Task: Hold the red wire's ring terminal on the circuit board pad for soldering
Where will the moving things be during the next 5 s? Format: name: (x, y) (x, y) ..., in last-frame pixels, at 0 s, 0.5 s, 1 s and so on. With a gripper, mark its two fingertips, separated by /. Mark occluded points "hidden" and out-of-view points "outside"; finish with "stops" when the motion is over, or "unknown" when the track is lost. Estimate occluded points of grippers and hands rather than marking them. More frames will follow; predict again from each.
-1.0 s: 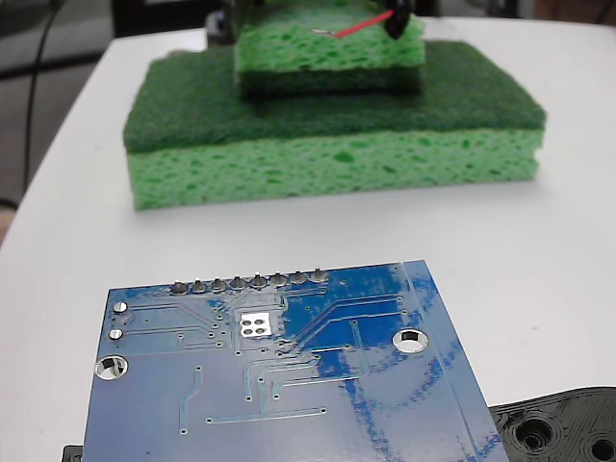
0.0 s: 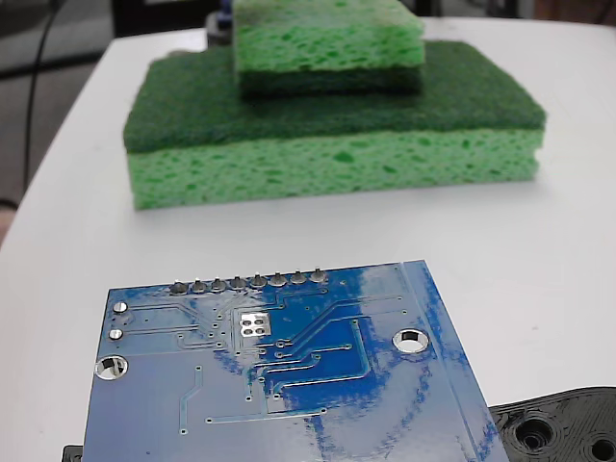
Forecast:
red wire with ring terminal: hidden (204, 64) (272, 118) (310, 165) (318, 200) (303, 207) (293, 229) (288, 246) (290, 251) (287, 255) (285, 261)
black gripper: outside (68, 90)/(275, 47) (96, 153)/(325, 79) (105, 209)/(345, 106) (102, 254)/(339, 131) (83, 264)/(321, 136) (76, 286)/(311, 150) (76, 301)/(305, 163) (83, 305)/(306, 166) (85, 307)/(304, 170) (85, 313)/(303, 176)

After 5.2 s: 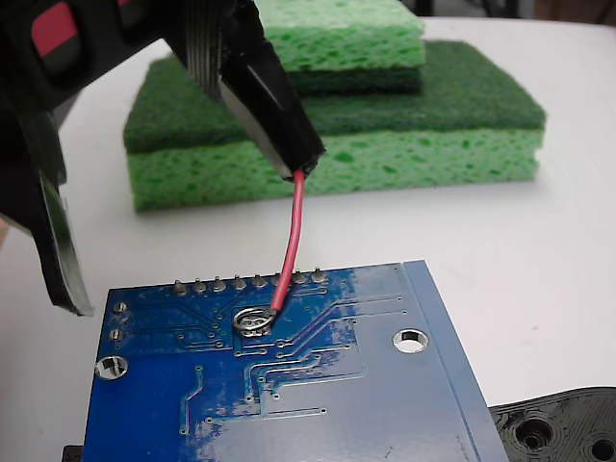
red wire with ring terminal: (285, 263) (286, 262) (285, 261) (283, 261) (281, 263) (280, 265) (281, 263) (274, 193) (263, 97) hidden (305, 54)
metal soldering iron: hidden hidden (504, 185) (448, 241) (449, 243) (449, 244) hidden hidden hidden hidden hidden
black gripper: (86, 315)/(302, 178) (88, 314)/(303, 177) (87, 314)/(302, 177) (85, 314)/(300, 177) (84, 316)/(298, 180) (85, 319)/(297, 184) (88, 318)/(298, 183) (74, 252)/(299, 125) (55, 165)/(300, 49) outside (190, 54)/(369, 60)

